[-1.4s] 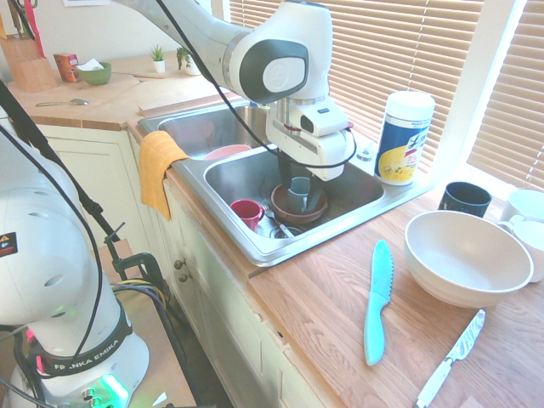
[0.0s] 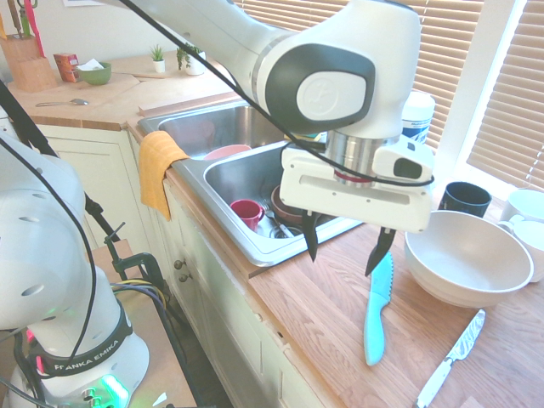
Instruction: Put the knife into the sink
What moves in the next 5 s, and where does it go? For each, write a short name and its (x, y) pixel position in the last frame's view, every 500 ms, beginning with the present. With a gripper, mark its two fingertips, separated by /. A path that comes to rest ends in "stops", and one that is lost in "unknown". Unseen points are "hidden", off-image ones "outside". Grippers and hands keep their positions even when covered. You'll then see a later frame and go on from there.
turquoise plastic knife: (378, 302) (378, 302) (378, 302) (374, 300) (367, 298) (365, 294) (365, 275) (364, 222) (333, 162) (326, 171) (322, 189)
gripper: (371, 276)/(321, 262) (382, 299)/(335, 284) (382, 306)/(336, 288) (381, 307)/(339, 291) (375, 306)/(350, 296) (366, 301)/(359, 298) (366, 285)/(359, 282) (372, 230)/(364, 228) (328, 159)/(323, 156) (316, 155)/(312, 152) (315, 192)/(312, 190)

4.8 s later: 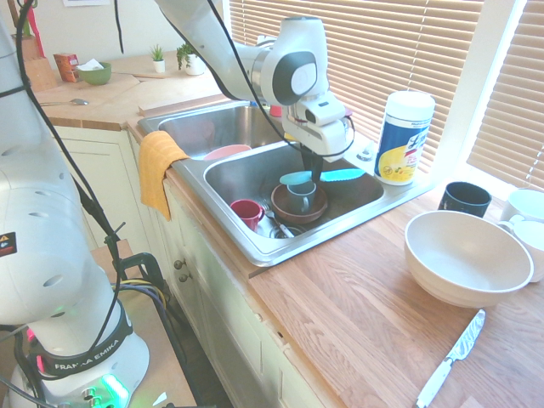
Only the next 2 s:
turquoise plastic knife: (321, 177) (320, 204) (317, 220) hidden hidden
gripper: (316, 177)/(313, 175) (310, 209)/(307, 207) (307, 224)/(304, 221) (303, 239)/(301, 237) (302, 241)/(299, 238)

